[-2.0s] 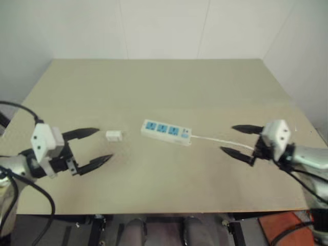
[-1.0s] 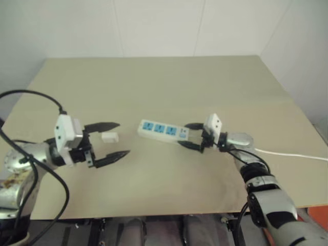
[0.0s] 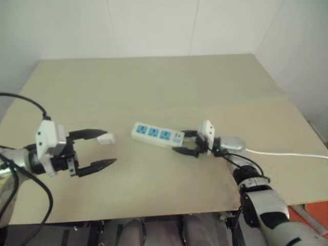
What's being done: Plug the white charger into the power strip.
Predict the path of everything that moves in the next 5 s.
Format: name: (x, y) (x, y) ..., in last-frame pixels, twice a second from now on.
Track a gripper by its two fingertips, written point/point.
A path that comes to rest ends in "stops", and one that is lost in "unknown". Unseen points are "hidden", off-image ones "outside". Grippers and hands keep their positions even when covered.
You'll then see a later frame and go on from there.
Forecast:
white power strip with blue sockets: (158, 135) (155, 165) (147, 162) (148, 161) (148, 164) (149, 162) (149, 161) (149, 161) (147, 164) (148, 162) (148, 161)
white charger: (106, 138) (106, 138) (106, 138) (107, 137) (109, 137) (110, 137) (113, 136) (117, 132) (141, 117) (151, 127) (153, 144)
left gripper: (108, 132)/(117, 159) (96, 125)/(99, 150) (116, 99)/(112, 122) (112, 115)/(105, 136) (112, 124)/(105, 144) (114, 129)/(109, 148) (117, 132)/(114, 147) (121, 129)/(121, 140) (148, 111)/(150, 119) (159, 119)/(161, 127) (160, 135)/(163, 142)
right gripper: (179, 132)/(172, 148) (176, 152)/(175, 173) (169, 151)/(166, 172) (170, 151)/(167, 172) (171, 153)/(168, 174) (171, 152)/(168, 173) (172, 152)/(168, 172) (173, 153)/(168, 173) (170, 154)/(166, 175) (169, 151)/(167, 172) (169, 149)/(167, 169)

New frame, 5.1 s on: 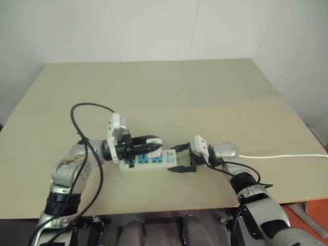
white power strip with blue sockets: (148, 160) (149, 160) (151, 159) (152, 159) (152, 159) (151, 160) (150, 160) (151, 160) (153, 160) stops
white charger: (154, 148) (157, 152) (160, 152) (162, 153) (163, 154) (161, 156) (159, 157) (160, 157) (162, 157) stops
left gripper: (160, 138)/(163, 145) (163, 143)/(166, 152) (166, 143)/(168, 151) (169, 144)/(171, 152) (169, 147)/(171, 155) (168, 149)/(169, 158) (166, 150)/(167, 159) (160, 148)/(162, 163) (152, 146)/(154, 167) (134, 146)/(134, 168) (104, 150)/(106, 174)
right gripper: (169, 149)/(167, 169) (170, 148)/(168, 169) (172, 148)/(170, 169) (173, 148)/(170, 169) (173, 148)/(170, 169) (172, 149)/(170, 169) (172, 149)/(169, 169) (172, 149)/(170, 169) (175, 149)/(172, 169) (187, 147)/(185, 168) (231, 147)/(226, 169)

